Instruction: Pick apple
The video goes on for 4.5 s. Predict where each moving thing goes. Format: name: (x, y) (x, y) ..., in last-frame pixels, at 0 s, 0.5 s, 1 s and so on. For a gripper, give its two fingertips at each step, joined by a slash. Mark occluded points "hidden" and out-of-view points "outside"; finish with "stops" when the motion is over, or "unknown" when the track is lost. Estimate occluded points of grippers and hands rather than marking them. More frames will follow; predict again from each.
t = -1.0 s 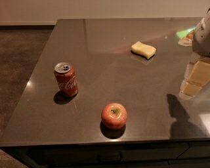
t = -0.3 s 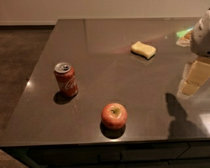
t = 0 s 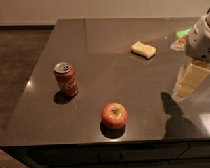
red apple: (114, 116) (114, 116) (114, 116) (114, 116) (114, 116) (114, 116) (114, 116) (114, 112) (116, 102) (117, 90)
robot gripper: (171, 47)/(176, 99) (156, 59)/(163, 111) (141, 70)/(150, 125) (129, 78)/(138, 133) (121, 83)/(130, 138) (114, 88)/(121, 143) (108, 95)/(114, 142) (106, 99)/(109, 129) (108, 91)/(110, 118) (110, 78)/(112, 106)

